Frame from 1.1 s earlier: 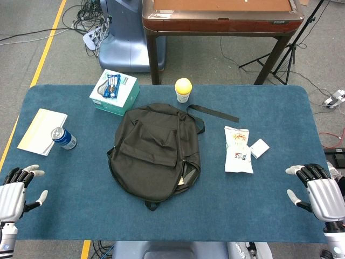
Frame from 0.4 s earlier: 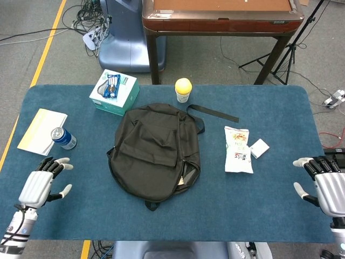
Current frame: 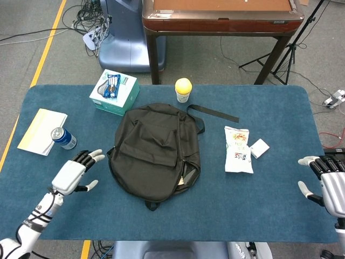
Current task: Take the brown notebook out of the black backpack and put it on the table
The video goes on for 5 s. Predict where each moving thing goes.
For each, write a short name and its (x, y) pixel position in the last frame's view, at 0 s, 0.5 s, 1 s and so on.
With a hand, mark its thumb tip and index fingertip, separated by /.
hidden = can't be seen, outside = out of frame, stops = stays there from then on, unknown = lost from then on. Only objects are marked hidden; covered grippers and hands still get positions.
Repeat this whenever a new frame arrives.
left robot hand: (97, 181)/(104, 156) (118, 183)/(134, 161) (128, 182)/(141, 164) (130, 177)/(139, 166) (129, 171)/(138, 159) (132, 159)/(138, 146) (132, 147)/(135, 134) (130, 141)/(128, 133) (129, 141)/(127, 132) stops
right robot hand: (299, 182)/(299, 161) (301, 185)/(301, 164) (303, 186)/(303, 166) (303, 187)/(302, 167) (292, 190)/(290, 170) (266, 197)/(258, 178) (234, 203)/(222, 186) (204, 200)/(191, 185) (185, 193)/(173, 179) (178, 190)/(166, 174) (174, 188)/(162, 173)

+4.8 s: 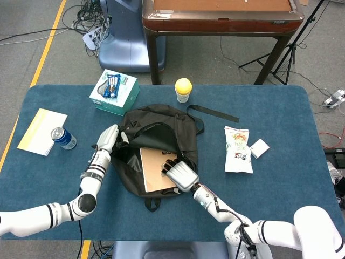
brown spiral notebook: (161, 168) (161, 167) (158, 164) (155, 158) (157, 156) (172, 175) (206, 171) (217, 173) (213, 171) (211, 162) (211, 162)
left robot hand: (127, 142)/(126, 134) (127, 142)/(125, 134) (126, 142)/(124, 133) (125, 141)/(123, 132) (122, 140)/(120, 132) (125, 147)/(123, 137) (129, 158)/(131, 138) (118, 158)/(118, 132) (112, 160)/(111, 132) (102, 160)/(99, 132) (75, 159)/(70, 132)
right robot hand: (175, 189)/(163, 174) (173, 187)/(162, 171) (170, 182)/(159, 168) (165, 175)/(155, 163) (167, 171)/(157, 160) (181, 169)/(173, 160) (218, 163)/(210, 154) (226, 161)/(220, 153) (217, 155)/(212, 146) (220, 148)/(212, 117) (260, 161)/(253, 130)

